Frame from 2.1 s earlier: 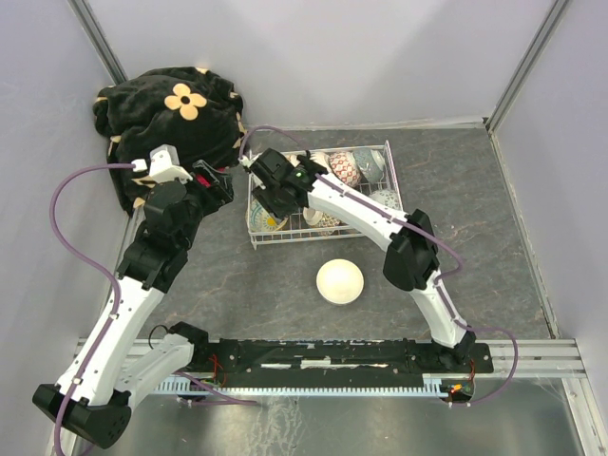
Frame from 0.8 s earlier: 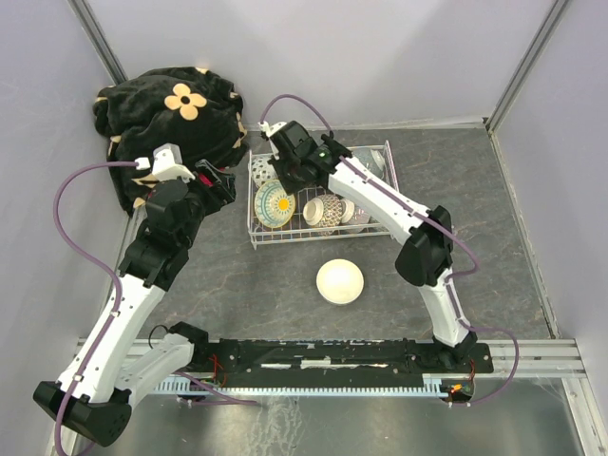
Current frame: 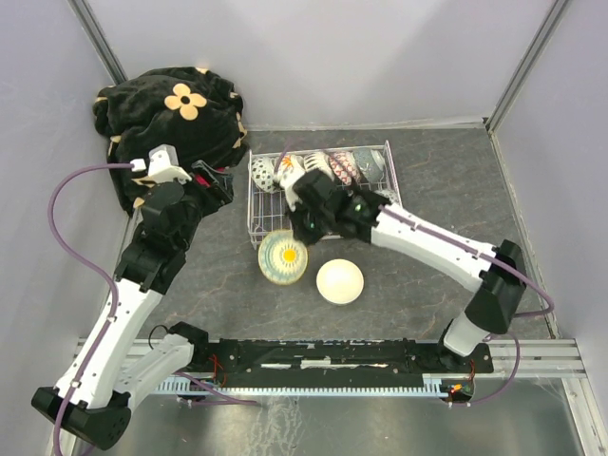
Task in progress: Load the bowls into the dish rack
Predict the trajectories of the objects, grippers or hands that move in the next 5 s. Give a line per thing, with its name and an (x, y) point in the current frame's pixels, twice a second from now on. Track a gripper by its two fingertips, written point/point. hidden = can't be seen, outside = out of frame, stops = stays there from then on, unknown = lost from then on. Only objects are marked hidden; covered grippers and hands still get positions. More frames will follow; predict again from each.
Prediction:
yellow patterned bowl: (283, 256) (279, 299) (278, 299) (278, 298) (280, 297) (280, 296) hidden (274, 222) (274, 204) (282, 207) (285, 209)
robot's left gripper: (206, 184)/(229, 174) (200, 185)/(223, 174) (198, 183)/(221, 173) (168, 168)/(191, 158) (173, 171)/(196, 161) (174, 171)/(197, 161) (175, 172)/(199, 162) (179, 173)/(203, 162) (184, 173)/(207, 162) stops
robot's right gripper: (295, 237)/(295, 237) (288, 281)/(288, 281) (288, 287)/(298, 276) (268, 327)/(273, 316) (270, 322)/(274, 313) (272, 317)/(272, 317) (272, 289)/(272, 289) (268, 224)/(268, 224) (265, 191)/(265, 191) (282, 205)/(282, 205) (289, 204)/(289, 204)

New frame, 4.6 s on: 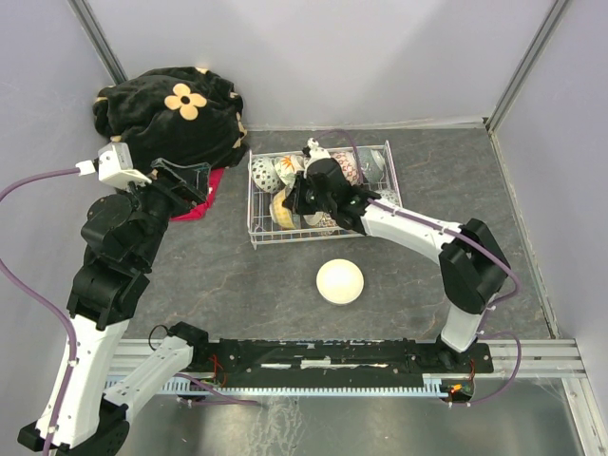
yellow patterned bowl: (284, 208) (285, 209) (285, 209) (288, 210) (292, 210) (299, 210) stops
robot's left gripper: (183, 173)/(207, 163) (184, 173)/(208, 163) (185, 173)/(209, 163) (185, 173)/(209, 163) (187, 172)/(210, 163) (190, 173)/(213, 163) (192, 173)/(215, 164) (194, 172)/(217, 163) stops
robot's right gripper: (284, 203)/(284, 203) (289, 205)/(289, 205) (289, 204)/(289, 204) (288, 206)/(288, 206) (297, 210)/(297, 210) (311, 215)/(311, 215) (318, 222)/(319, 223) (321, 224)/(326, 224) (322, 224)/(328, 225) (324, 270)/(331, 267) (323, 301)/(329, 296)

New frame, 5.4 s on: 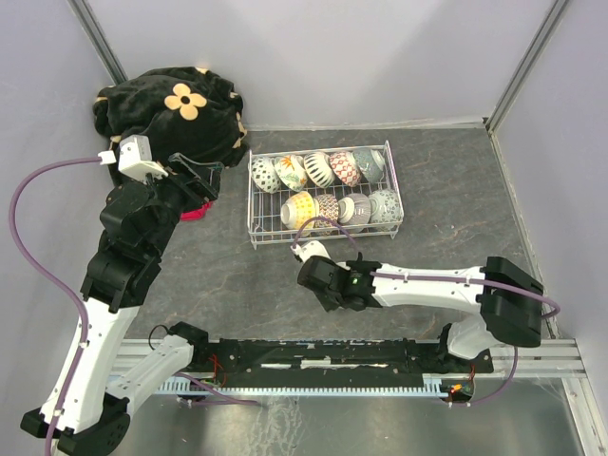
plain white bowl: hidden (314, 239) (276, 201) (296, 246) (330, 297) hidden hidden hidden hidden hidden (303, 234)
robot's right gripper: (326, 297)/(326, 297) (296, 244)/(296, 244) (259, 191)/(259, 191) (282, 236)/(282, 236) (319, 307)/(319, 307) (310, 299)/(315, 294) (309, 300)/(314, 295) (309, 301)/(312, 297) (309, 300)/(310, 299) (306, 295)/(306, 295) (289, 234)/(289, 234)

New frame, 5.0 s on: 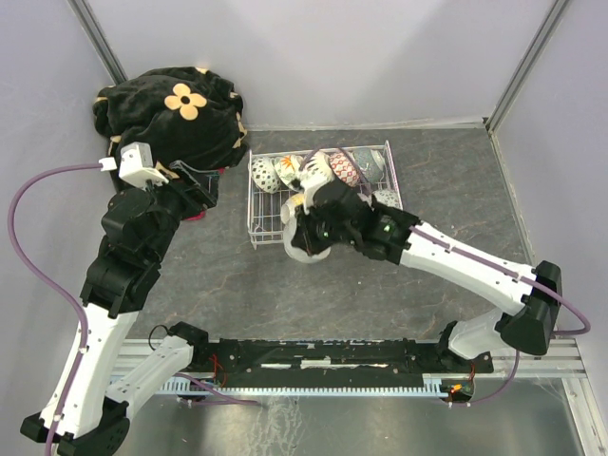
plain white bowl: (307, 238) (265, 198) (257, 195) (257, 198) (258, 200) (260, 201) (262, 203) (264, 206) (267, 208) (271, 209) (272, 210)
robot's left gripper: (193, 180)/(218, 171) (202, 196)/(220, 189) (207, 202)/(219, 196) (220, 209)/(230, 203) (229, 205)/(238, 199) (234, 199)/(242, 193) (237, 199)/(245, 194) stops
robot's right gripper: (292, 242)/(292, 242) (261, 194)/(261, 194) (257, 189)/(257, 189) (259, 194)/(259, 194) (260, 195)/(260, 195) (263, 197)/(263, 197) (269, 201)/(269, 201) (271, 205)/(271, 205) (273, 208)/(273, 208) (275, 215)/(275, 215) (276, 219)/(276, 219)

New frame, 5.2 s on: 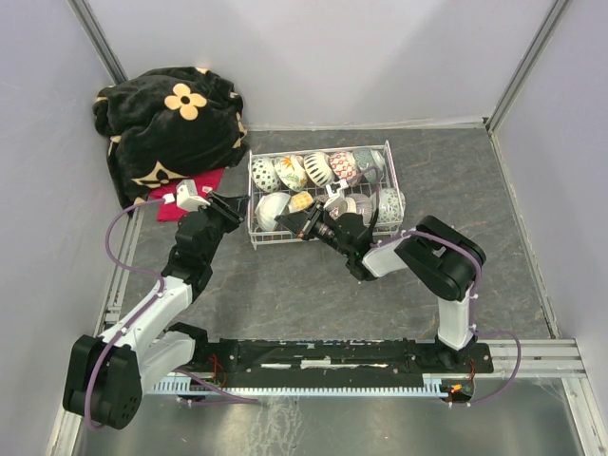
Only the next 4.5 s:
robot's left gripper: (240, 200)/(246, 195) (240, 201)/(247, 196) (242, 202)/(249, 197) (245, 197)/(252, 192) (232, 198)/(246, 188) (217, 211)/(238, 196) (211, 224)/(232, 210) (203, 231)/(229, 219) (181, 230)/(208, 218) (185, 222)/(213, 214)
robot's right gripper: (277, 219)/(277, 219) (285, 223)/(285, 223) (294, 235)/(294, 235) (296, 230)/(300, 230) (331, 230)/(344, 227) (381, 245)/(399, 243) (400, 249)/(422, 249) (441, 230)/(472, 242) (443, 224)/(471, 236) (431, 215)/(460, 222)

